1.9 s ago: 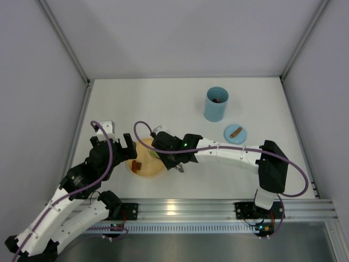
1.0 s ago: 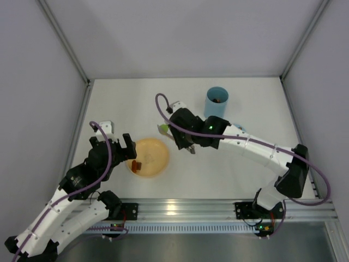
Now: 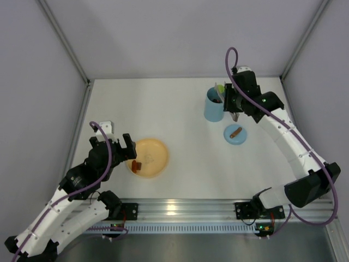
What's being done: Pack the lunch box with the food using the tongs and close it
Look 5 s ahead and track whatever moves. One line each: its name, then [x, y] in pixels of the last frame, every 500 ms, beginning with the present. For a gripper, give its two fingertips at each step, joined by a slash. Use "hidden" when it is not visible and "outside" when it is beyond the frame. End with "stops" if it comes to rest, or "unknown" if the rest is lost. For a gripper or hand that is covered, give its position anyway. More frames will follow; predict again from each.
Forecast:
metal tongs: [226, 102] [226, 108] [217, 112] [183, 147] [158, 167] [154, 171] [151, 172] stops
green food piece: [220, 88] [216, 101] stops
right gripper: [226, 111]/[234, 109] [223, 115]/[234, 113] [216, 122]/[227, 119] [186, 160]/[196, 151] [164, 179]/[171, 170] [158, 182]/[165, 173] [154, 184]/[161, 175] [152, 183]/[159, 175] [152, 182]/[159, 174] [151, 184]/[158, 176] [151, 185]/[157, 178]

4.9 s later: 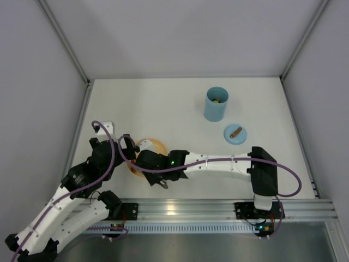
metal tongs: [149, 172] [149, 172] [149, 173] [152, 173] [156, 170] [168, 156] [222, 111] [228, 107] [224, 108] [204, 122] [163, 159]
reddish meat slice: [134, 164] [134, 163] [134, 163] [137, 162] [141, 159] [153, 144] [215, 96] [220, 94] [218, 98] [216, 100] [216, 100]
right gripper: [151, 185]/[158, 177] [151, 185]/[157, 178] [151, 185]/[157, 178] [155, 185]/[161, 179] [160, 182]/[166, 176] [173, 167]/[179, 162] [221, 123]/[229, 121] [227, 118]/[234, 116] [222, 119]/[232, 117] [203, 134]/[214, 130] [166, 170]/[174, 162]

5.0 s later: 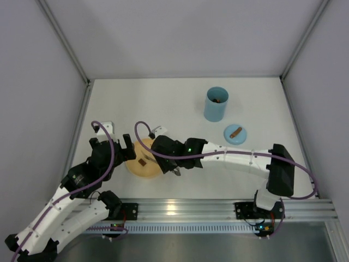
metal tongs: [162, 162] [156, 168] [155, 169] [155, 170] [158, 164] [186, 135] [218, 115] [226, 111] [225, 112] [216, 112] [197, 118]
small brown food block: [142, 162] [142, 162] hidden hidden [145, 150] [174, 120] [212, 99] [219, 98] [215, 100] hidden hidden
right gripper: [164, 172]/[172, 164] [158, 178]/[166, 170] [158, 181]/[165, 174] [158, 181]/[164, 175] [161, 175]/[167, 170] [188, 147]/[195, 144] [217, 126]/[225, 124] [224, 121]/[233, 119] [223, 120]/[233, 119] [214, 123]/[225, 121] [195, 127]/[207, 125]

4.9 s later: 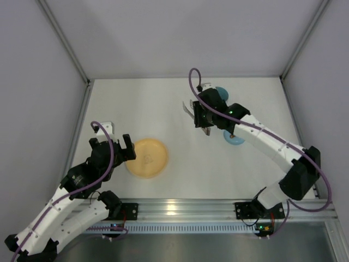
metal tongs: [198, 117] [192, 121] [186, 124] stops
right gripper: [196, 127]/[208, 124] [190, 130]/[201, 127] [183, 132]/[195, 130] [187, 133]/[203, 132] [198, 134]/[213, 134] [214, 133]/[228, 136] [229, 135]/[240, 139] [230, 135]/[240, 138] [230, 134]/[238, 137] [231, 133]/[237, 136] [234, 128]/[239, 131]

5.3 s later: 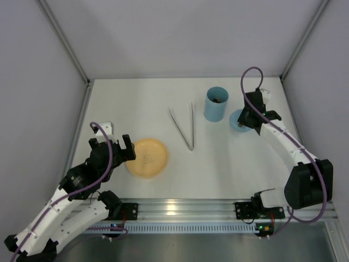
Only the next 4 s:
blue lid with brown strap: [241, 121] [235, 77] [221, 86] [217, 89] [218, 93] stops
right gripper: [239, 121]/[244, 124] [236, 78]/[241, 82] [222, 84]/[227, 87] [217, 88]/[222, 89] [216, 92]/[222, 93] [216, 93]/[222, 95] [215, 94]/[223, 95] [214, 92]/[226, 94] [219, 87]/[233, 90]

